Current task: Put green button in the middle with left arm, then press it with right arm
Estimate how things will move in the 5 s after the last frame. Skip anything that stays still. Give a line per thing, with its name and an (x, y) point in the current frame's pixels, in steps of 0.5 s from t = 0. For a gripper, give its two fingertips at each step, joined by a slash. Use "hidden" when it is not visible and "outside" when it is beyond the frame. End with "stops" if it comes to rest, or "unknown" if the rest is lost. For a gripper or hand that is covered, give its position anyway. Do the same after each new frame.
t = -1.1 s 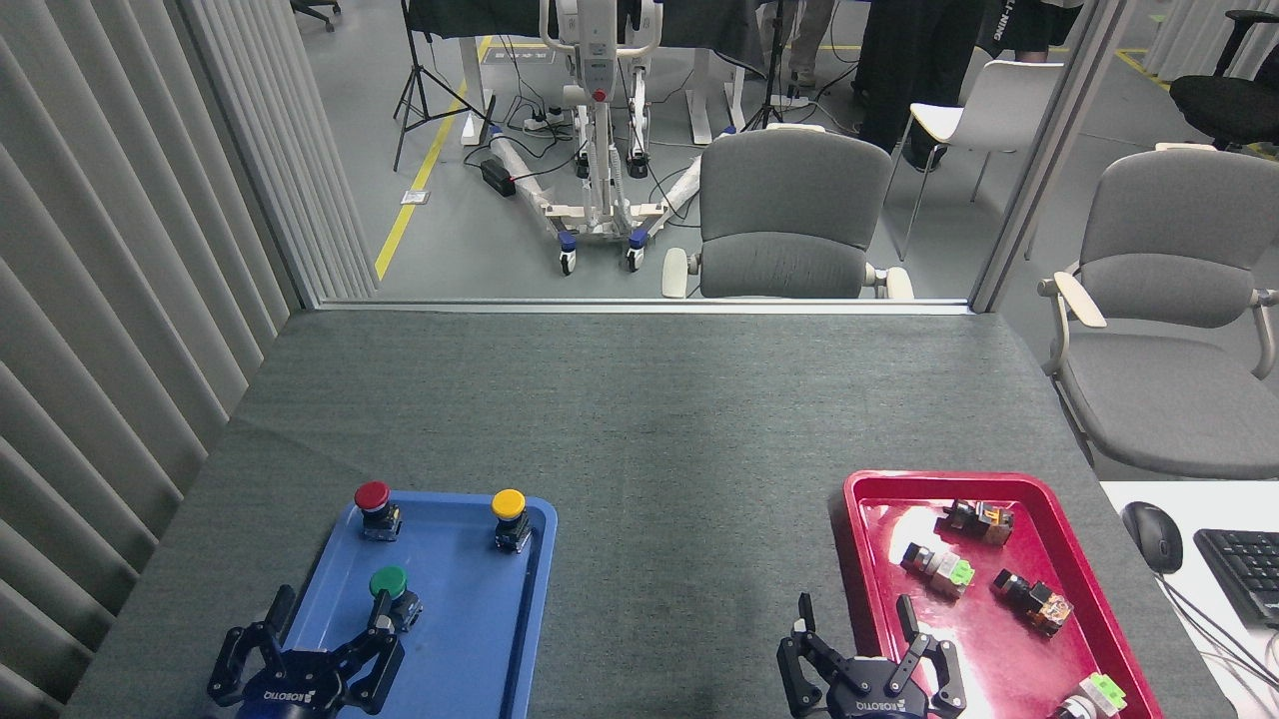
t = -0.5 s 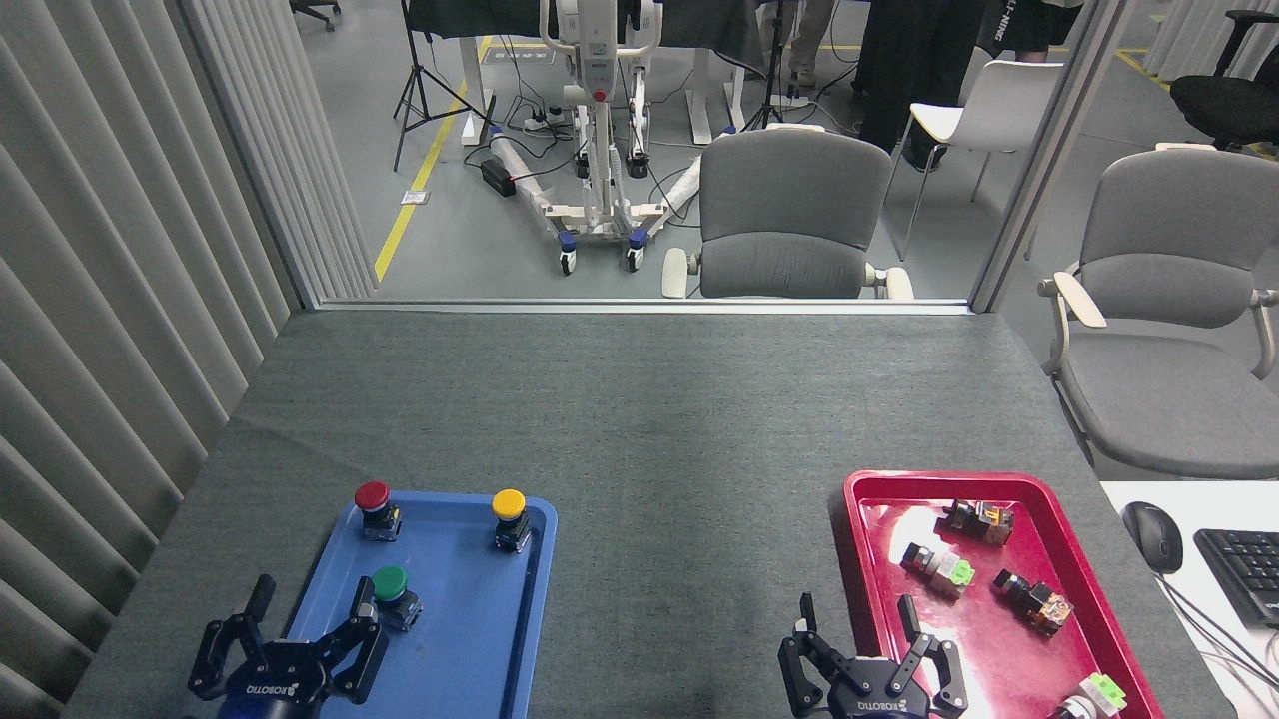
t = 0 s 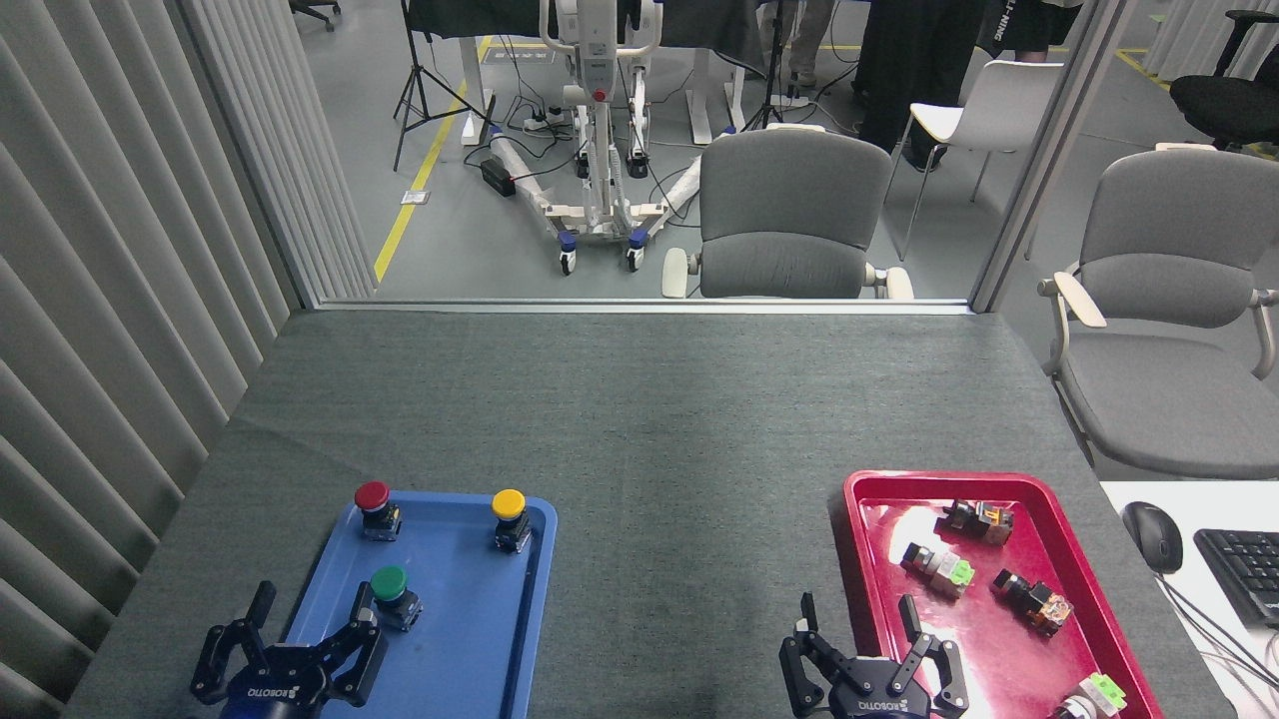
green push button: (394, 597) (394, 597) (394, 597) (394, 597) (394, 597) (397, 596) (417, 587) (590, 566) (689, 586) (709, 609) (710, 611)
robot's left gripper: (268, 577)/(359, 575) (269, 576)/(359, 575) (271, 584)/(360, 583) (348, 580)/(426, 596) (363, 580)/(434, 595) (396, 583)/(422, 588) (424, 573)/(424, 573) (625, 546)/(625, 546) (725, 575)/(725, 575) (683, 580)/(746, 623) (573, 564)/(642, 601)
robot's right gripper: (900, 596)/(809, 595) (902, 596)/(811, 595) (902, 596)/(812, 595) (902, 596)/(812, 595) (902, 596)/(812, 595) (902, 596)/(812, 595) (902, 595)/(812, 595) (910, 596)/(819, 594) (910, 597)/(819, 595) (894, 585)/(804, 584) (781, 551)/(768, 552)

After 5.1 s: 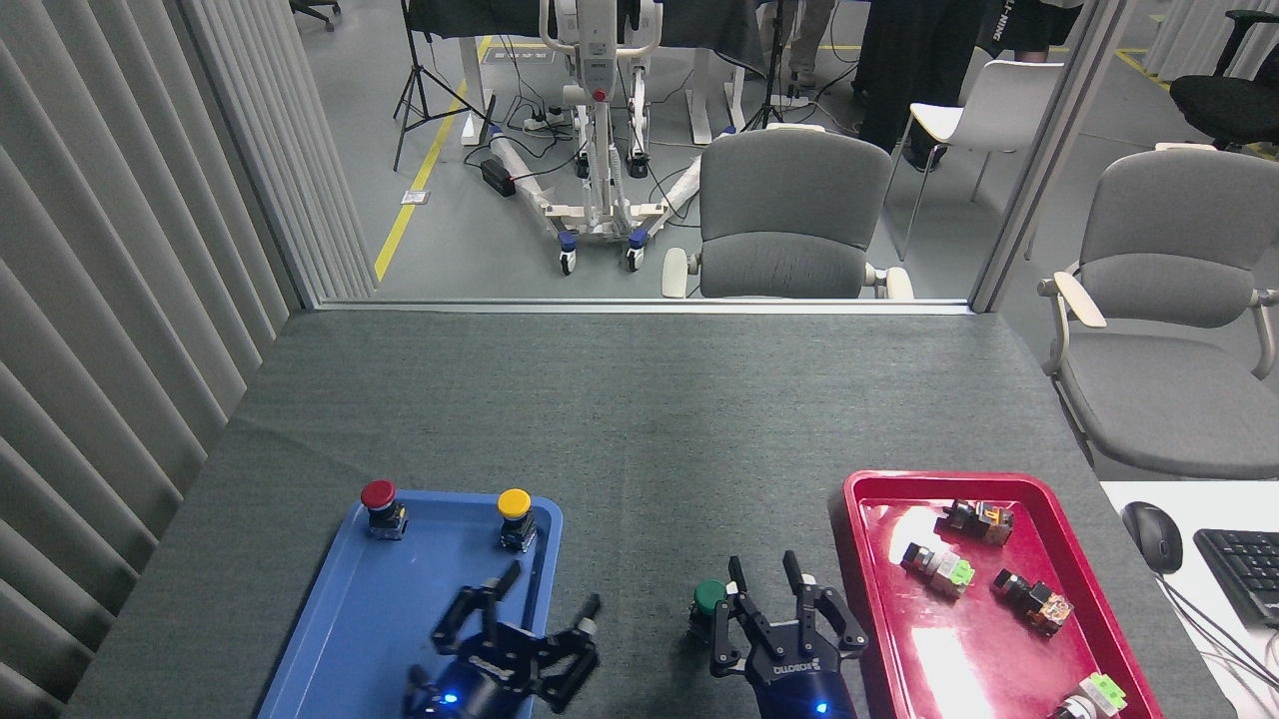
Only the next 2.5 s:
robot's left gripper: (516, 556)/(589, 584) (313, 540)/(398, 548) (285, 554)/(369, 563) (280, 562)/(363, 566) (278, 563)/(359, 565) (271, 565)/(353, 565)
robot's right gripper: (757, 553)/(757, 553) (689, 572)/(689, 572) (707, 592)/(707, 592) (776, 553)/(690, 562) (879, 572)/(787, 566) (895, 598)/(803, 592)

